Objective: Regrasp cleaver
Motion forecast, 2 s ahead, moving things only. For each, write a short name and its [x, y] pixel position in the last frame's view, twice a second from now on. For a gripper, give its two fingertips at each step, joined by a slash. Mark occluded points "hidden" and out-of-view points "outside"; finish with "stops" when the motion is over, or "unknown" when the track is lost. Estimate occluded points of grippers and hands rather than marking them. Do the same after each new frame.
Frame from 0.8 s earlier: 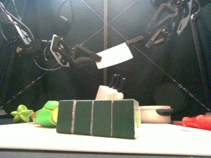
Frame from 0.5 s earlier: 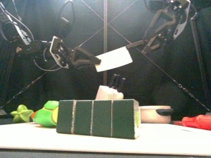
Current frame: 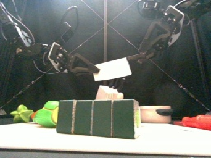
cleaver with black handle: [115, 68] [115, 73] [117, 71] [117, 71] [120, 79]
robot's left gripper: [97, 68]/[96, 67] [97, 72]/[96, 71] [98, 71]/[97, 70] [98, 70]/[97, 69] [100, 76]/[99, 76]
robot's right gripper: [142, 46]/[141, 56] [139, 52]/[138, 61] [139, 55]/[138, 63] [139, 58]/[139, 62] [142, 66]/[141, 68]

